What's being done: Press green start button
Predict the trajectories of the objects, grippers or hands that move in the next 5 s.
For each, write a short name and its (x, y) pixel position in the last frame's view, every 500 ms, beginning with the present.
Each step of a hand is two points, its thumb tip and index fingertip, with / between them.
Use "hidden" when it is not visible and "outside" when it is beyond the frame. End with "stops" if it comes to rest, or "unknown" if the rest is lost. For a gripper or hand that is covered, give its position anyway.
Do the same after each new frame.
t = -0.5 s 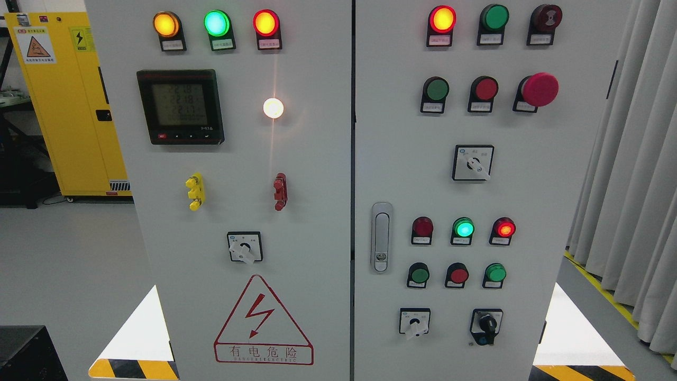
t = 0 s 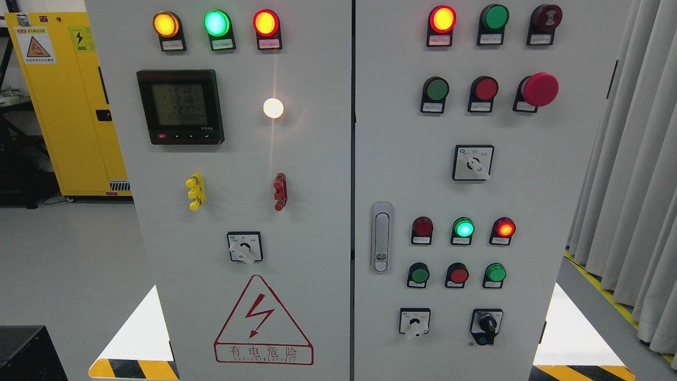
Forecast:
right robot hand: outside outside (428, 380)/(427, 378) (428, 380)/(430, 363) (435, 376)/(439, 329) (436, 353)/(438, 298) (428, 337)/(427, 284) (421, 331)/(418, 277) (418, 332)/(416, 277) (417, 330)/(415, 276) (418, 326)/(416, 274)

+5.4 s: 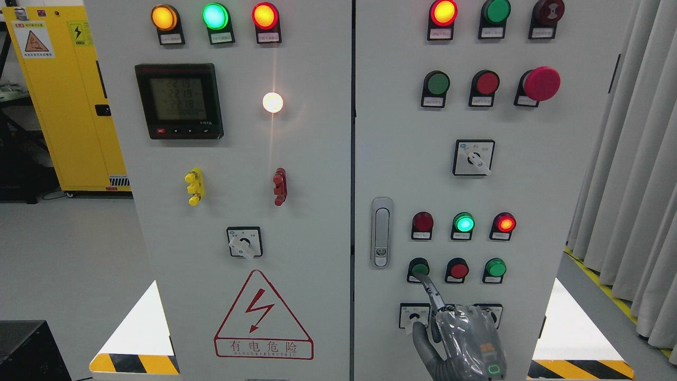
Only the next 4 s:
right robot hand: (417, 322)/(415, 272) (416, 321)/(415, 271) (416, 321)/(415, 270) (417, 319)/(416, 269) (420, 320)/(421, 271) (418, 324)/(424, 274) (421, 344)/(433, 290) (430, 367)/(448, 310) (440, 379)/(454, 326)

